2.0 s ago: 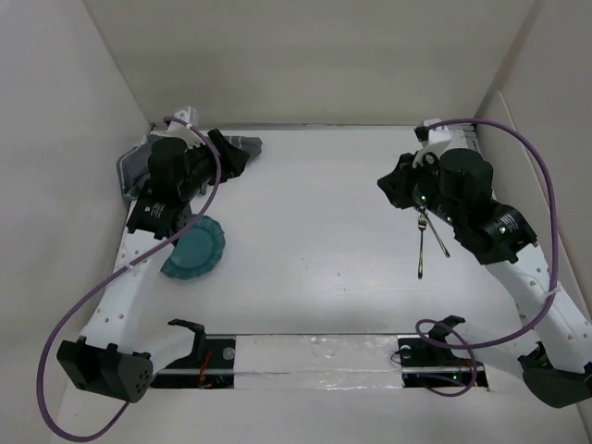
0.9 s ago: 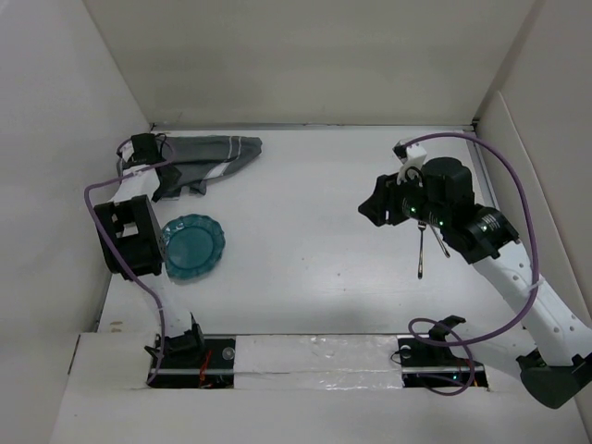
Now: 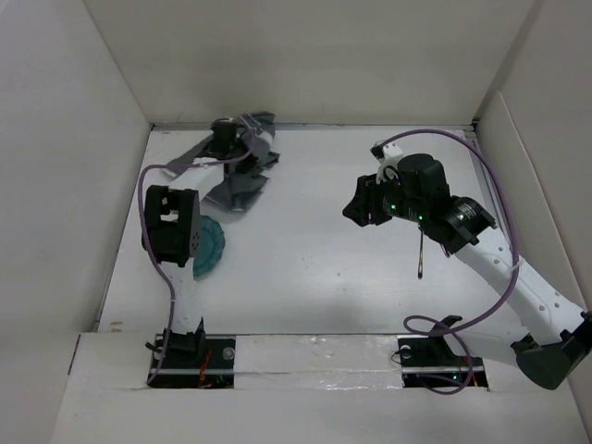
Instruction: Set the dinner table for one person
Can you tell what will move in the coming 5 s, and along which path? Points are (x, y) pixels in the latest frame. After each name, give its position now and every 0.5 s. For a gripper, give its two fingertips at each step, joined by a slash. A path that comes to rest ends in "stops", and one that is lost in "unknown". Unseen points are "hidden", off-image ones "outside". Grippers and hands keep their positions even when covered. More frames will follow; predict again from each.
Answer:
grey striped cloth placemat: (231, 165) (295, 183) (296, 183) (296, 183) (296, 183) (302, 184) (329, 192) (318, 192) (322, 189) (322, 188) (317, 175)
robot's left gripper: (259, 163)/(260, 162) (283, 158)/(295, 150) (236, 204)/(251, 197) (233, 228)/(254, 220) (263, 211)/(282, 207) (305, 235)/(328, 233) (281, 193)/(284, 193) (243, 177)/(251, 174) (301, 244)/(322, 244) (303, 241)/(324, 239) (271, 196)/(273, 195)
robot's right gripper: (342, 211)/(354, 206) (349, 208)/(349, 208) (341, 223)/(355, 220) (345, 224)/(360, 224) (340, 194)/(357, 197) (340, 194)/(340, 194) (340, 204)/(340, 204) (360, 220)/(360, 220) (357, 241)/(371, 244) (361, 235)/(364, 237) (358, 200)/(358, 200)

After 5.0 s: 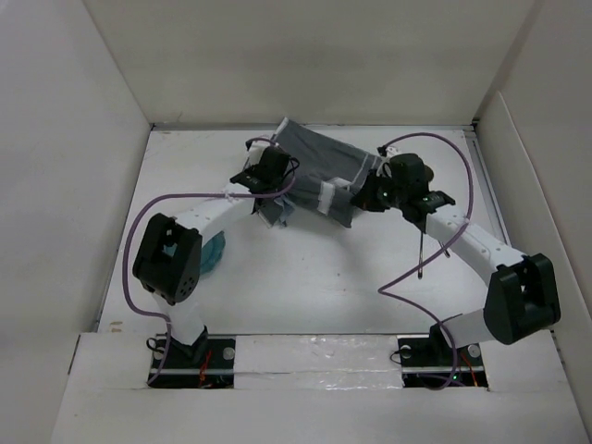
grey striped cloth placemat: (316, 174) (313, 186) (302, 211) (302, 211) (302, 211) (302, 211) (302, 208) (302, 208) (300, 203) (319, 159) (315, 182)
robot's left gripper: (268, 188)/(270, 188) (245, 156)/(270, 153) (236, 199)/(238, 198) (240, 286)/(253, 277) (249, 296)/(258, 282) (254, 286)/(255, 283) (246, 277)/(247, 275) (244, 276)/(246, 274) (236, 265)/(238, 263) (192, 102)/(194, 101) (197, 94)/(199, 92)
robot's right gripper: (354, 201)/(354, 201) (288, 247)/(291, 245) (343, 221)/(343, 221) (380, 228)/(380, 228) (379, 225)/(380, 225) (380, 221)/(389, 224) (389, 234)/(399, 241) (389, 229)/(395, 234) (392, 229)/(392, 229) (440, 106)/(440, 106) (429, 89)/(429, 89)

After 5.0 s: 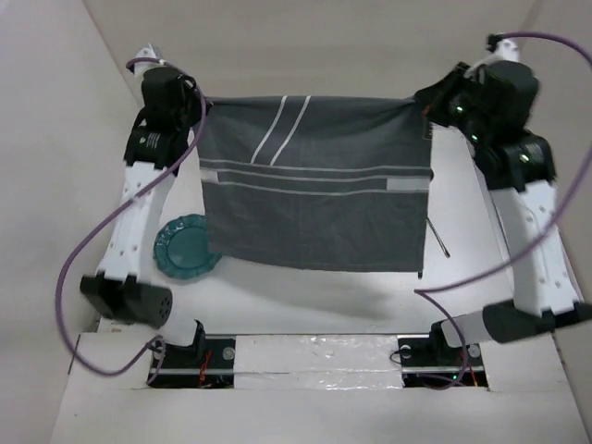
grey striped cloth placemat: (314, 182) (296, 116) (298, 142) (302, 181) (305, 183) (310, 198) (313, 213) (312, 218) stops
robot's left gripper: (199, 97)/(201, 95) (185, 57)/(187, 55) (217, 189)/(218, 188) (223, 219)/(224, 218) (225, 224)/(226, 222) (227, 244)/(229, 242) (226, 263)/(228, 261) (215, 233)/(223, 226) (217, 176)/(219, 175) (241, 180)/(243, 179) (252, 187)/(254, 187)
robot's right gripper: (421, 90)/(421, 90) (401, 60)/(401, 60) (379, 180)/(379, 180) (380, 215)/(380, 215) (388, 226)/(388, 226) (394, 245)/(394, 245) (394, 258)/(394, 258) (387, 240)/(396, 243) (285, 231)/(285, 231) (221, 227)/(228, 226) (212, 232)/(220, 232)

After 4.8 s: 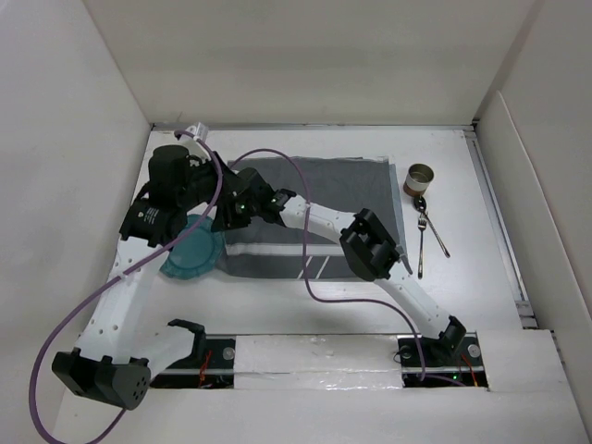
teal plate: (189, 246) (189, 246) (189, 246) (189, 246) (183, 248) (178, 252) (177, 243) (247, 170) (292, 191) (312, 199) (313, 204)
robot's left gripper: (247, 183)/(249, 182) (252, 188)/(254, 188) (253, 189)/(255, 188) (254, 188)/(256, 188) (254, 188)/(256, 188) (255, 189)/(257, 189) (223, 132)/(237, 129) (208, 148)/(229, 142) (230, 169)/(250, 164) (240, 181)/(259, 176) (241, 183)/(259, 178)
robot's right gripper: (212, 230)/(220, 229) (212, 231)/(220, 231) (214, 233)/(222, 232) (216, 233)/(223, 233) (209, 240)/(215, 240) (203, 247)/(203, 247) (204, 239)/(204, 239) (275, 177)/(275, 177) (336, 209)/(336, 209) (336, 205)/(336, 205) (336, 210)/(336, 210)

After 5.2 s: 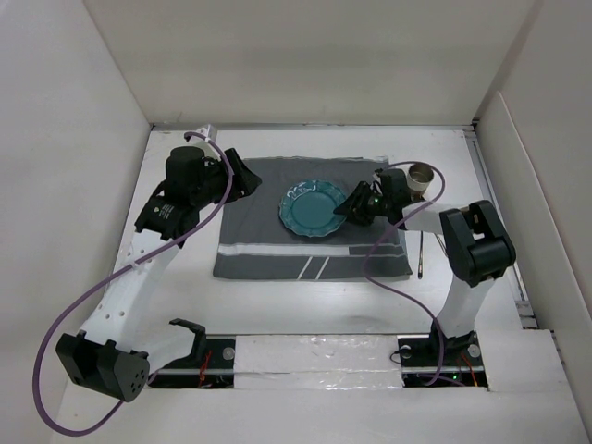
metal cup: (418, 180) (418, 180) (418, 180) (418, 180) (412, 174) (377, 163) stops
metal fork: (421, 246) (421, 246) (421, 246) (421, 246) (421, 246) (421, 246) (421, 246) (421, 246) (421, 246) (421, 242) (383, 225)
robot's left gripper: (241, 184)/(260, 179) (247, 183)/(252, 182) (251, 187)/(254, 186) (253, 193)/(256, 193) (253, 193)/(256, 193) (253, 195)/(256, 194) (253, 197)/(257, 196) (256, 200)/(258, 199) (256, 205)/(259, 205) (255, 207)/(258, 207) (256, 198)/(259, 197)
robot's right gripper: (334, 211)/(339, 216) (381, 174)/(381, 174) (436, 178)/(448, 185) (433, 180)/(435, 182) (425, 166)/(425, 166) (390, 158)/(390, 158) (387, 163)/(397, 167) (415, 233)/(419, 235) (418, 249)/(423, 252) (424, 241)/(424, 241) (390, 203)/(390, 203)

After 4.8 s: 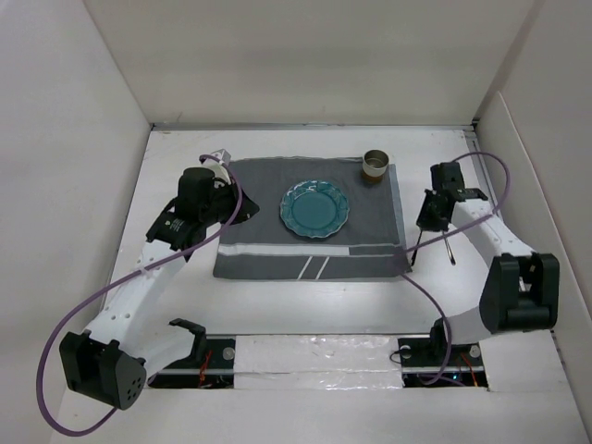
metal fork: (420, 235) (306, 206) (276, 217) (257, 224) stops
metal spoon: (442, 230) (442, 230) (442, 230) (442, 230) (442, 230) (442, 230) (444, 231) (430, 226) (377, 214) (360, 214) (359, 211)
robot's left gripper: (255, 207)/(258, 207) (251, 167)/(258, 166) (247, 181)/(255, 180) (245, 188)/(254, 187) (249, 204)/(251, 204) (253, 206)/(255, 206) stops
robot's right gripper: (422, 228)/(422, 228) (310, 199)/(310, 199) (256, 216)/(256, 216) (250, 219)/(260, 220) (403, 182)/(403, 182) (444, 216)/(456, 224) (441, 227)/(449, 231) (440, 226)/(440, 226) (382, 192)/(382, 192) (359, 213)/(359, 213) (360, 204)/(360, 204)

